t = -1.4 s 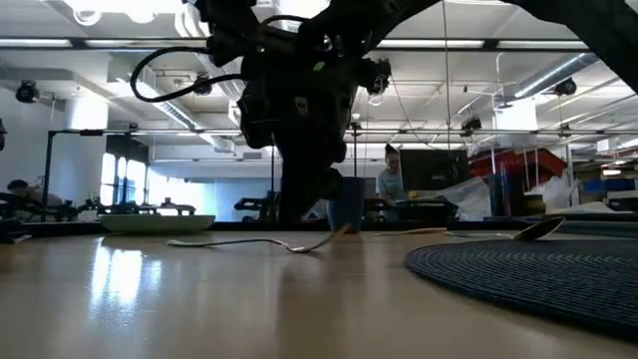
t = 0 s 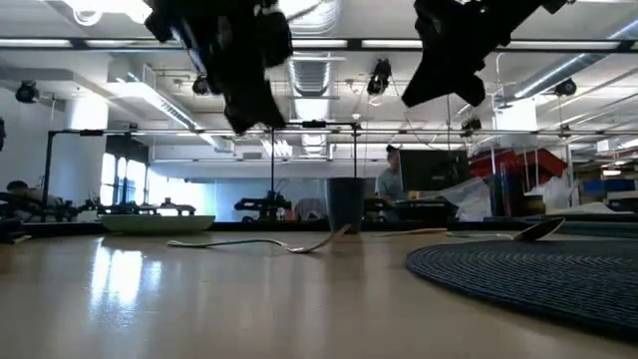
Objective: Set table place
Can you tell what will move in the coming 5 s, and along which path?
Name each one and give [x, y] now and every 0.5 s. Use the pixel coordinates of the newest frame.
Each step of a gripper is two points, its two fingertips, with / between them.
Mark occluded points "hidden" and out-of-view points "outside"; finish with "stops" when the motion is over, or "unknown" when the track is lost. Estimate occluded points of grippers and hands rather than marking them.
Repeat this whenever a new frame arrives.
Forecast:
gold fork with green handle: [260, 241] [260, 241] [260, 241] [260, 241] [255, 241] [234, 225] [148, 205] hidden hidden hidden hidden
left gripper: [283, 127]/[239, 133] [268, 167]/[245, 170] [254, 206]/[251, 208] [243, 241]/[255, 240] [248, 249]/[254, 246] [243, 230]/[248, 227] [169, 206]/[175, 205] outside outside outside [55, 152]/[75, 147]
right gripper: [403, 100]/[409, 107] [414, 110]/[420, 116] [426, 120]/[432, 126] [437, 129]/[443, 135] [441, 137]/[447, 142] [441, 137]/[447, 142] [439, 136]/[445, 142] [437, 135]/[443, 141] [435, 133]/[441, 139] stops

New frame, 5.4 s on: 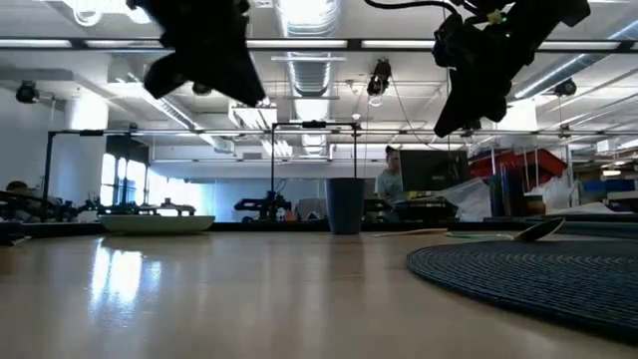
round dark woven placemat: [548, 281] [548, 281] [548, 281] [545, 282] [528, 287] [384, 298] [334, 298] [392, 299] [402, 299] [348, 299] [336, 295]
left gripper: [253, 106]/[264, 99] [319, 114]/[327, 106] [399, 160]/[409, 150] [451, 207]/[462, 196] [392, 254]/[400, 250] [252, 250]/[257, 248] [213, 236]/[217, 235] [273, 231]/[278, 230] [314, 253]/[319, 251] [263, 259]/[268, 257] [231, 252]/[236, 251]
right gripper: [435, 132]/[441, 138] [489, 169]/[497, 174] [475, 147]/[480, 153] [459, 112]/[463, 118] [442, 21]/[447, 27] [456, 83]/[462, 88] [459, 115]/[465, 121] stops

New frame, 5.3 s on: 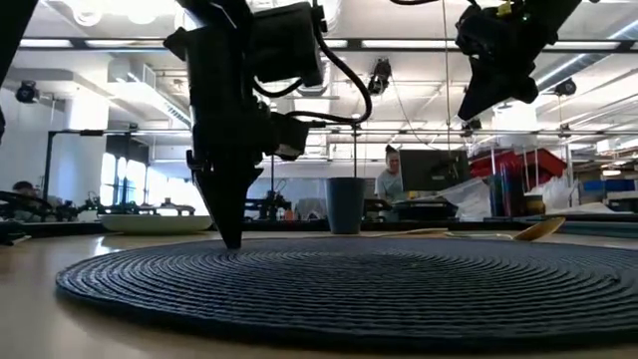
gold spoon with green handle: [510, 233] [510, 233] [510, 233] [510, 233] [510, 233] [509, 233] [517, 230] [572, 221] [606, 226] [616, 222] [616, 242]
left gripper: [232, 249]/[237, 248] [241, 216]/[246, 214] [292, 150]/[297, 147] [306, 132]/[311, 128] [296, 143]/[301, 139] [288, 152]/[293, 149] [282, 160]/[286, 157] stops
right gripper: [459, 115]/[465, 121] [459, 115]/[465, 121] [454, 144]/[462, 143] [462, 188]/[470, 187] [470, 216]/[477, 217] [472, 227]/[479, 229] [481, 232]/[487, 233] [551, 219]/[559, 221] [619, 223]/[625, 225] [634, 220]/[636, 222] [633, 228]/[636, 230]

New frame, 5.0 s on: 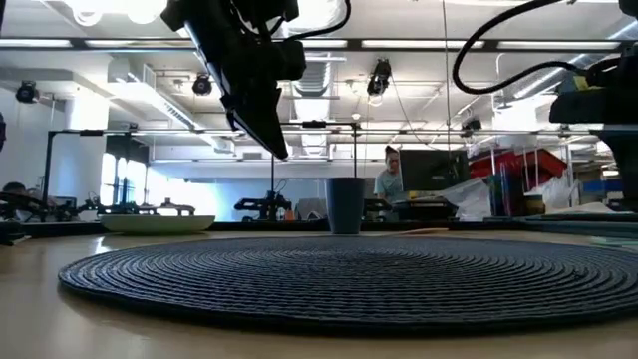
gold spoon with green handle: [616, 242] [616, 242] [614, 243] [617, 243] hidden hidden hidden [576, 237] [573, 237] [572, 237] [565, 238]
left gripper: [282, 160]/[286, 157] [282, 160]/[286, 157] [282, 160]/[286, 157] [339, 128]/[345, 123] [343, 120]/[349, 114] [349, 109]/[355, 101] [362, 82]/[368, 72] [369, 53]/[374, 42] [361, 60]/[366, 49] [349, 78]/[355, 68] [347, 82]/[353, 72]
right gripper: [633, 228]/[636, 230] [618, 222]/[632, 225] [575, 238]/[584, 239] [581, 237]/[589, 239] outside outside outside [586, 227]/[598, 229] [626, 226]/[631, 229] outside outside

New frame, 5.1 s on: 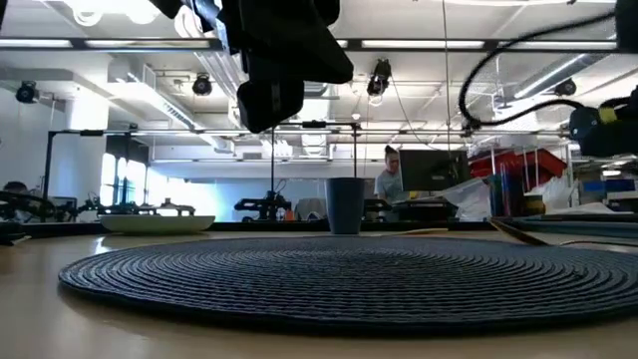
left gripper: [347, 82]/[353, 72] [347, 82]/[353, 72] [347, 82]/[353, 72] [347, 82]/[353, 72] [347, 82]/[353, 72] [347, 82]/[353, 72] [347, 82]/[353, 72] [357, 95]/[363, 87] [365, 106]/[372, 98] [352, 119]/[358, 112] [318, 154]/[323, 149]
right gripper: outside outside outside outside outside outside outside outside [496, 117]/[502, 122] [420, 107]/[425, 112] [412, 172]/[420, 172]

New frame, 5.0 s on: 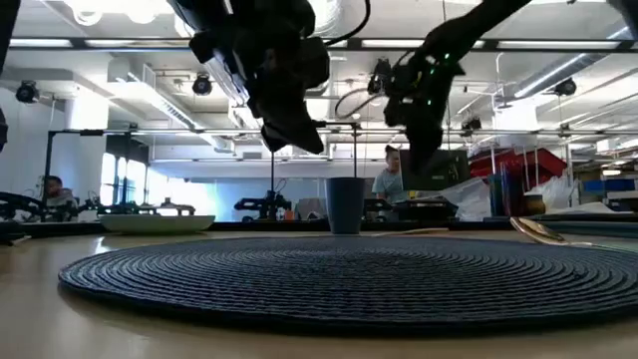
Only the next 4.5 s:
gold knife: [412, 232] [412, 232] [414, 232] [426, 228] [451, 213] [477, 198] [472, 126] [491, 120] [481, 215] [477, 246]
blue cup: [345, 205] [345, 205] [345, 205] [347, 204] [356, 204] [366, 204] stops
left gripper: [318, 154]/[323, 149] [309, 166]/[314, 161] [307, 169]/[312, 164] [305, 170]/[310, 165] [306, 170]/[311, 165] [306, 170]/[311, 165] [299, 157]/[275, 162] [291, 150]/[255, 163] [284, 152]/[248, 165] [284, 159]/[248, 165]
right gripper: [412, 172]/[420, 172] [424, 215]/[433, 215] [424, 231]/[431, 233] [433, 228]/[438, 230] [464, 212]/[469, 214] [495, 196]/[500, 198] [485, 125]/[491, 131] [501, 117]/[509, 129] [489, 109]/[500, 142] [489, 126]/[499, 157]

